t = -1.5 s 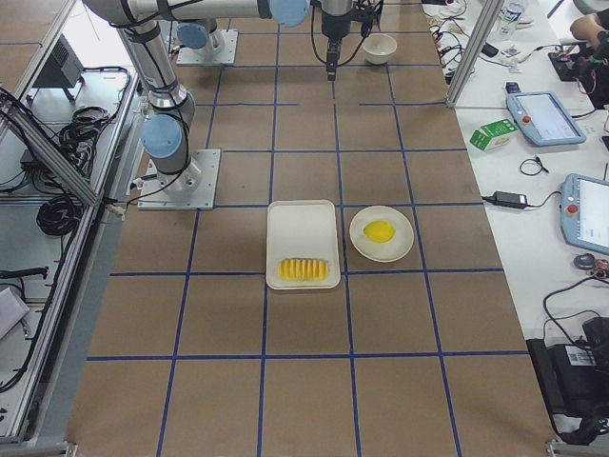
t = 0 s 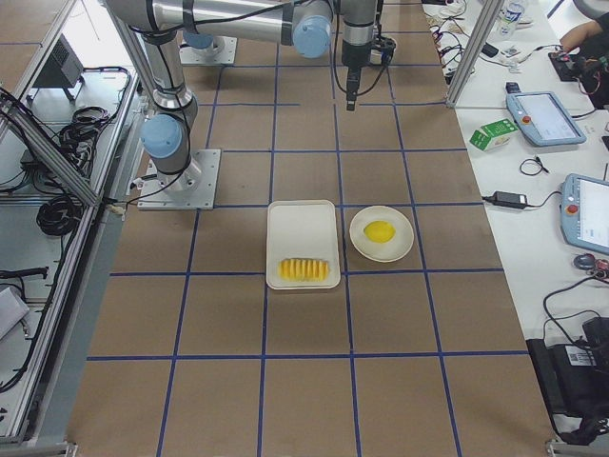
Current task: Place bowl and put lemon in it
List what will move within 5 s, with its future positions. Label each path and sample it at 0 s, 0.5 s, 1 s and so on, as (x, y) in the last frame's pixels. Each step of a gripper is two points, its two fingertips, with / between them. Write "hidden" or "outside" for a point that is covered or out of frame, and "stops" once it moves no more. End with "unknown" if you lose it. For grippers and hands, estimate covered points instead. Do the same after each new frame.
white bowl: (380, 49) hidden hidden hidden (378, 49) (360, 64) (342, 80) (340, 84) (337, 87) hidden (337, 92)
yellow lemon: (379, 231) (379, 231) (379, 231) (379, 231) (379, 231) (379, 232) (379, 229) (377, 203) (376, 177) (369, 135) (360, 99)
robot's left gripper: (374, 6)/(375, 18) (376, 25)/(377, 36) (375, 34)/(376, 45) (376, 41)/(376, 44) (376, 40)/(376, 40) (361, 55)/(361, 55) (340, 74)/(340, 74) (339, 80)/(339, 80) (337, 81)/(337, 81) (335, 82)/(335, 82) (335, 77)/(336, 81)
robot's right gripper: (353, 92)/(350, 109) (364, 137)/(363, 156) (373, 176)/(376, 200) (378, 203)/(382, 228) (378, 219)/(381, 243) (377, 221)/(379, 246) (378, 227)/(378, 244) (378, 215)/(378, 232) (375, 171)/(377, 187) (370, 127)/(372, 142) (361, 94)/(361, 107)

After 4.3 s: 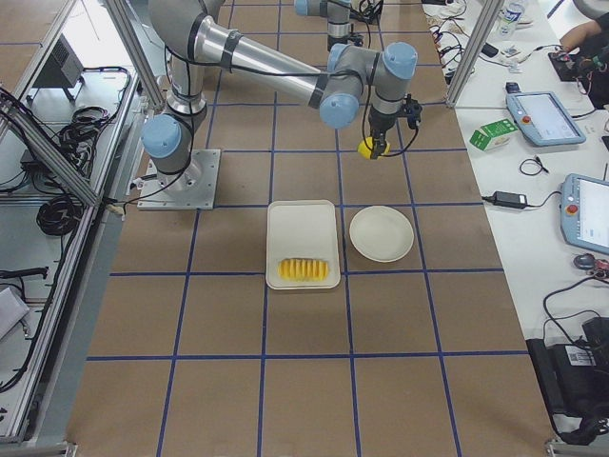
yellow lemon: (373, 148) (363, 112) (353, 86) (343, 78) (341, 80) (340, 83) (339, 87) (338, 90) stops
robot's left gripper: (335, 82)/(335, 82) (335, 82)/(335, 82) (336, 58)/(337, 67) (333, 13)/(332, 24) outside/(324, 1) outside outside stops
robot's right gripper: (372, 142)/(374, 157) (365, 104)/(366, 118) (352, 79)/(351, 92) (343, 72)/(341, 85) (340, 73)/(338, 85) (339, 79)/(337, 91) (338, 84)/(337, 95) (338, 86)/(336, 97) (340, 78)/(337, 95) (345, 73)/(341, 90) (350, 82)/(345, 101)

